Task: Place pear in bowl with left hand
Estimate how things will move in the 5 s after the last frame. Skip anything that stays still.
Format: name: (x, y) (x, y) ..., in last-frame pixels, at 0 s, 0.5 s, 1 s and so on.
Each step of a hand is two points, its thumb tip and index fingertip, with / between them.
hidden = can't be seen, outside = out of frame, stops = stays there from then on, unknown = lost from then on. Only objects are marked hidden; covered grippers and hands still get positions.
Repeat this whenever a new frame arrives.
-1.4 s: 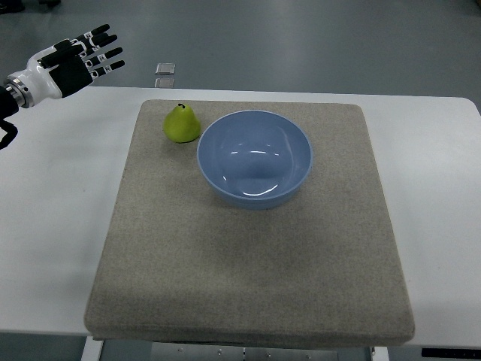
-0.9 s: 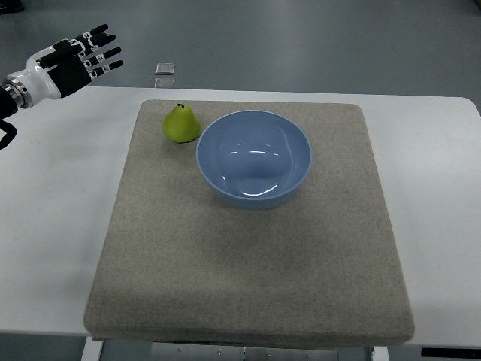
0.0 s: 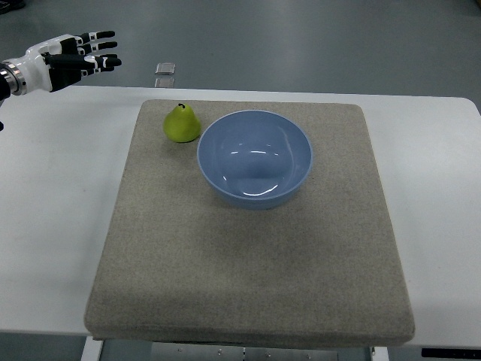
green pear: (182, 125) (182, 125) (182, 125) (182, 125) (182, 125) (182, 125) (182, 125) (180, 126) (175, 118) (188, 85) (226, 124)
black and white robot left hand: (121, 62)/(114, 33) (136, 86)/(140, 48) (151, 115)/(166, 72) (164, 139)/(188, 92) (171, 146)/(196, 100) (175, 147)/(200, 101) (177, 149)/(200, 106) (177, 148)/(196, 114) (175, 139)/(192, 110) (187, 109)/(208, 76) (218, 148)/(250, 117)

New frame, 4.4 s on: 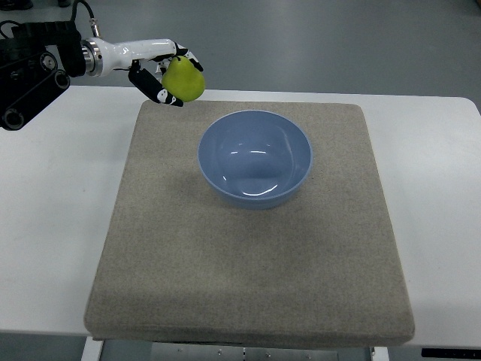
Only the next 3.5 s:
green pear: (183, 80) (221, 119) (238, 142) (242, 155) (245, 169) (246, 174) stops
black and white robot left hand: (183, 105)/(203, 71) (214, 143)/(245, 112) (225, 143)/(257, 105) (222, 116)/(248, 65) (219, 89)/(240, 25) (201, 70)/(217, 16) (174, 57)/(183, 25) (153, 47)/(157, 32)

